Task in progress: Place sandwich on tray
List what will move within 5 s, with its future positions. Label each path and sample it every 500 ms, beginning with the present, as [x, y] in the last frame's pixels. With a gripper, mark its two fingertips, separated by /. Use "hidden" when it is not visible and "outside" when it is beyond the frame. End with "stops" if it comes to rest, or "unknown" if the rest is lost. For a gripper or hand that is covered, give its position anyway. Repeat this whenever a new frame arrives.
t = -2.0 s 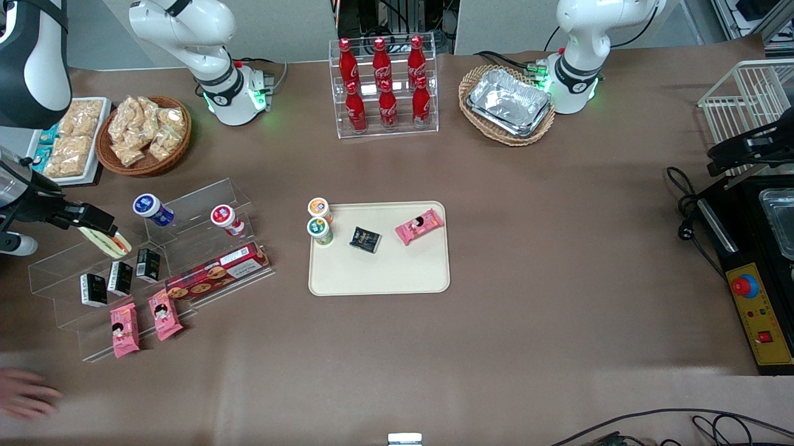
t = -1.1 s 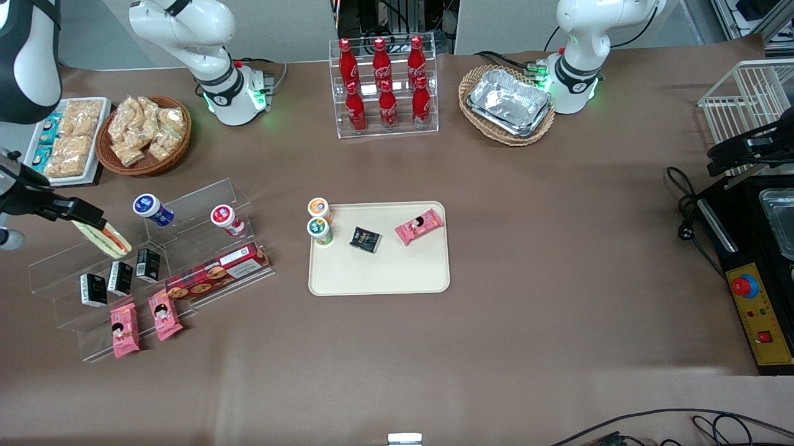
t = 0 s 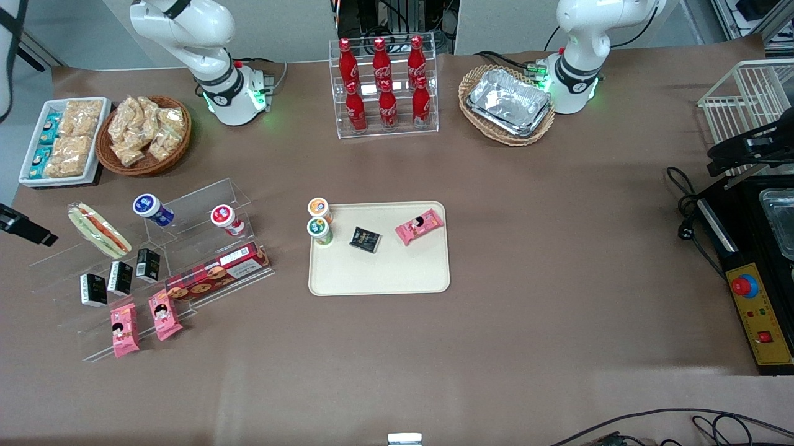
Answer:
wrapped sandwich: [99, 229] [99, 229] [99, 229] [99, 229] [99, 229] [99, 229] [99, 229] [99, 231] [89, 237] [44, 232] [82, 234]
gripper: [18, 221]/[54, 240] outside/[41, 225] outside/[46, 219] [21, 236]/[60, 214] [53, 229]/[87, 206] [67, 225]/[101, 201] [76, 228]/[109, 205] [78, 233]/[104, 216] [79, 234]/[94, 226] [37, 225]/[46, 221] [72, 220]/[82, 220]

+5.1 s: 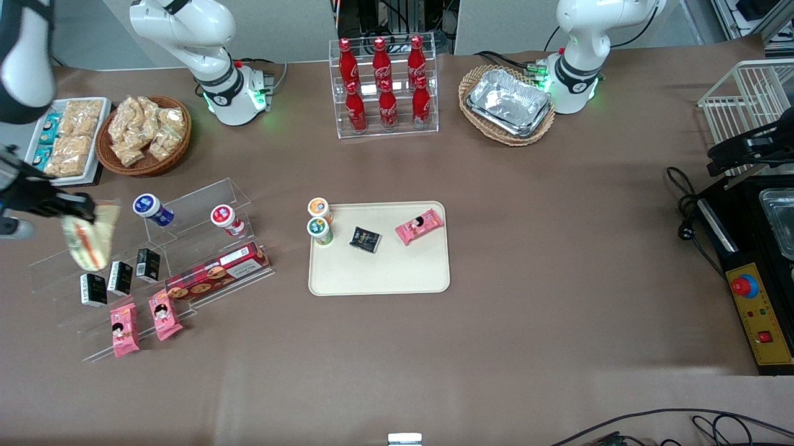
wrapped sandwich: [91, 234] [175, 233] [274, 246] [345, 257] [373, 265] stops
gripper: [87, 220]/[96, 220] [179, 217]/[186, 221] [281, 236]/[284, 243] [350, 251]/[350, 258] [381, 261]/[379, 267] [381, 265]/[379, 272] [383, 262]/[380, 279] [384, 259]/[379, 290] [364, 227]/[366, 263] [269, 215]/[287, 251] [161, 226]/[198, 246]

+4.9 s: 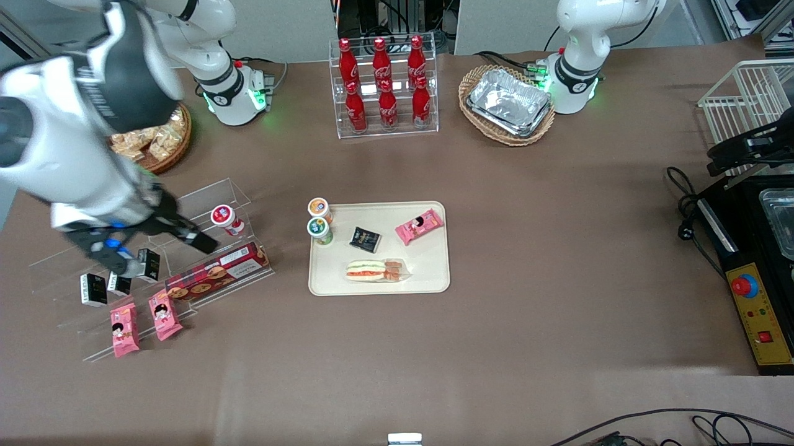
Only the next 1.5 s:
gripper: [177, 224]/[211, 247] [72, 241]/[119, 240] [48, 217]/[98, 211] unknown

